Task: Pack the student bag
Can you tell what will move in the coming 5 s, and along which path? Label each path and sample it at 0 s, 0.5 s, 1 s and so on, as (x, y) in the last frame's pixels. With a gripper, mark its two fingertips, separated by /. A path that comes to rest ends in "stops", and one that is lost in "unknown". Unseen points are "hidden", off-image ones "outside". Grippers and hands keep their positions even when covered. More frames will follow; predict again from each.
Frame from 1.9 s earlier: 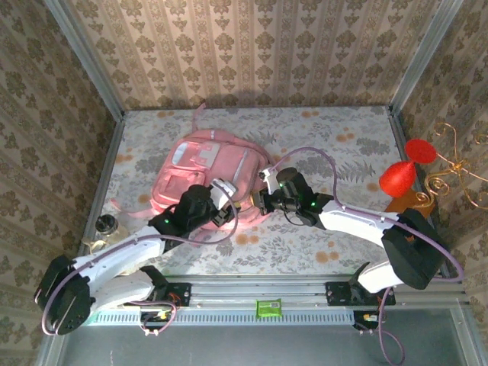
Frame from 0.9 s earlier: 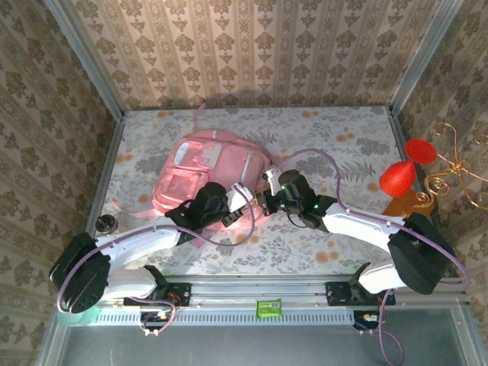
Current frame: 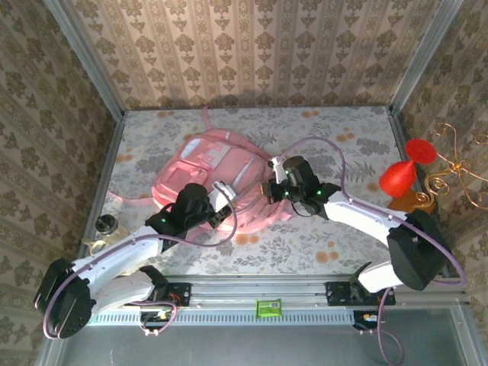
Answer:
robot's left gripper: (227, 195)/(232, 202) (235, 186)/(246, 200) (242, 194)/(242, 196) (228, 197)/(229, 198) (227, 194)/(229, 197) (220, 185)/(232, 196) (245, 186)/(250, 194) (241, 193)/(241, 194) stops
robot's right gripper: (264, 186)/(264, 186) (259, 192)/(260, 192) (262, 193)/(262, 193) (267, 184)/(268, 184) (268, 190)/(269, 190) (266, 191)/(267, 191) (266, 192)/(266, 192) (264, 192)/(265, 192) (265, 197)/(271, 194) (260, 197)/(269, 190) (256, 197)/(263, 191)

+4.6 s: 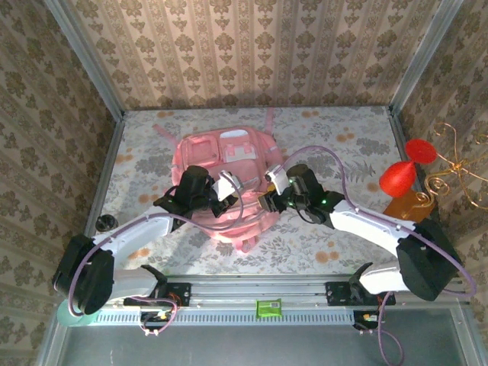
pink backpack: (228, 184) (227, 184) (228, 185) (227, 187) (226, 189) (226, 190) (226, 190) (229, 188) (248, 180) (258, 175) (258, 175)
robot's left gripper: (239, 193)/(239, 193) (238, 193)/(239, 194) (238, 193)/(238, 194) (233, 191)/(236, 196) (237, 189)/(244, 206) (241, 199)/(242, 201) (241, 199)/(241, 200) (242, 200)/(243, 201) (266, 190)/(266, 191) (272, 170)/(278, 189) (200, 157)/(223, 173)
robot's right gripper: (260, 198)/(268, 190) (256, 197)/(262, 191) (262, 195)/(262, 195) (265, 193)/(266, 192) (252, 205)/(252, 204) (254, 205)/(254, 205) (257, 198)/(258, 197) (258, 197)/(262, 195) (302, 181)/(312, 181) (315, 183)/(334, 185) (328, 171)/(354, 175)

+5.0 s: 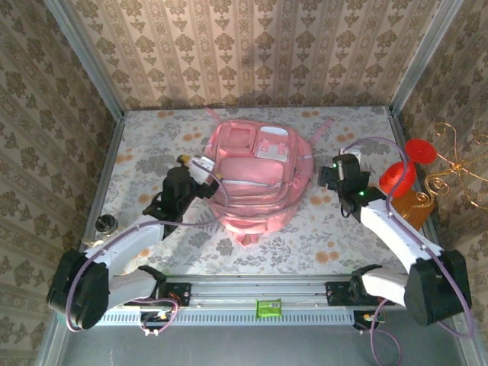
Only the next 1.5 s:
robot's left gripper: (192, 158)/(216, 172) (160, 168)/(186, 175) (142, 176)/(169, 175) (149, 172)/(175, 173)
robot's right gripper: (328, 172)/(355, 175) (333, 178)/(361, 180) (338, 165)/(365, 169) (328, 169)/(355, 171)

